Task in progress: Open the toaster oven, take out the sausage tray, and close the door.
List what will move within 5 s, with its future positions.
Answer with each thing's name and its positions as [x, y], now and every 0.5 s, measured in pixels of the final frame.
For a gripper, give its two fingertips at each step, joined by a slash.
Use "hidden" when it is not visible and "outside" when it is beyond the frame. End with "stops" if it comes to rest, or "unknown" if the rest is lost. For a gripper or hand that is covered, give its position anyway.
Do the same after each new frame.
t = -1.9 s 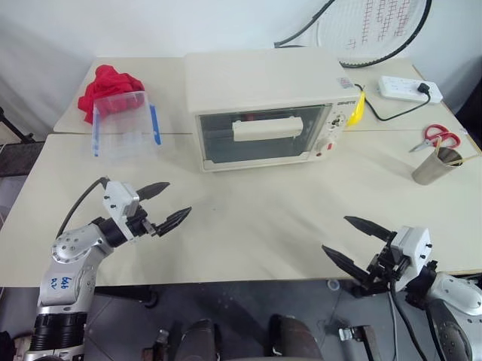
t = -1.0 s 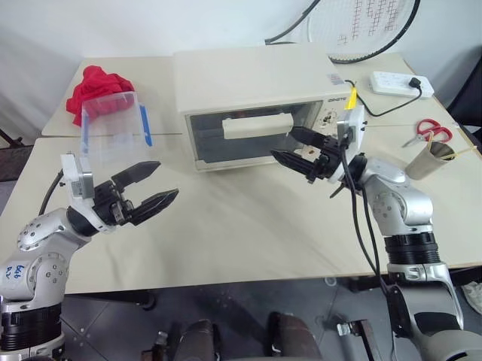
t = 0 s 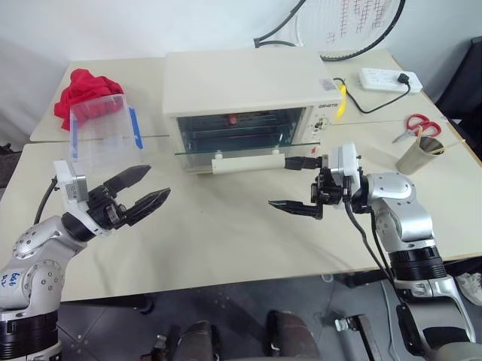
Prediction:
toaster oven glass door: [245, 157] [247, 161] [248, 175] [248, 189] [249, 194] [245, 195] [241, 196] [240, 196] [237, 196] [235, 196] [242, 194]
metal baking tray: [236, 110] [240, 111] [241, 110] [243, 110] [243, 110] [238, 110] [233, 110] [232, 116] [231, 123] [230, 131] [243, 155]
red sausage: [231, 110] [235, 111] [237, 110] [239, 110] [240, 110] [234, 110] [228, 110] [229, 116] [229, 124] [229, 132] [240, 154]
left gripper: [151, 166]/[171, 189] [163, 148]/[165, 151] [186, 169]/[188, 171] [210, 189]/[211, 191] [209, 194]/[214, 199] [183, 185]/[198, 198] [157, 176]/[182, 198] [165, 160]/[188, 182] [172, 141]/[193, 163] [179, 123]/[198, 144] [178, 143]/[193, 157]
right gripper: [273, 162]/[268, 202] [275, 168]/[270, 211] [306, 171]/[293, 210] [337, 173]/[315, 209] [322, 151]/[299, 183] [287, 132]/[274, 153] [252, 113]/[249, 123] [248, 124]/[248, 129] [246, 137]/[246, 141] [243, 150]/[244, 153] [255, 173]/[256, 178]

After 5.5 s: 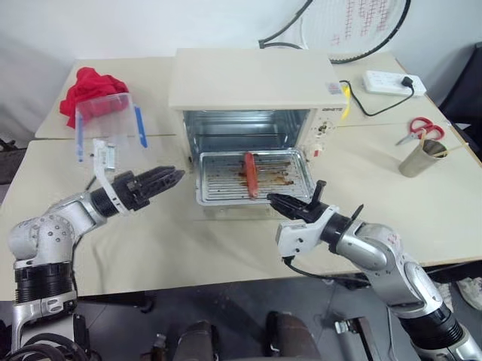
toaster oven glass door: [248, 193] [248, 192] [247, 192] [243, 192] [242, 193] [244, 191] [243, 150] [250, 139] [259, 139] [263, 138] [257, 139]
metal baking tray: [255, 177] [247, 179] [240, 183] [203, 190] [128, 211] [96, 207] [97, 196] [158, 198] [232, 203] [280, 213] [276, 218]
red sausage: [251, 174] [243, 176] [236, 180] [199, 187] [114, 222] [85, 225] [89, 213] [146, 210] [214, 209] [276, 216] [300, 222]
left gripper: [175, 168]/[185, 171] [195, 181]/[195, 184] [202, 184]/[201, 189] [173, 195]/[171, 200] [100, 226]/[101, 231] [78, 228]/[80, 232] [83, 216]/[85, 220] [139, 209]/[140, 213] [208, 204]/[207, 208] [257, 208]/[254, 211] [248, 212]/[244, 215]
right gripper: [267, 196]/[268, 200] [263, 194]/[265, 202] [258, 193]/[261, 207] [287, 182]/[280, 214] [314, 201]/[310, 215] [303, 205]/[302, 208] [309, 164]/[308, 166] [334, 176]/[327, 192] [363, 204]/[348, 236] [382, 227]/[361, 265] [380, 227]/[359, 264]

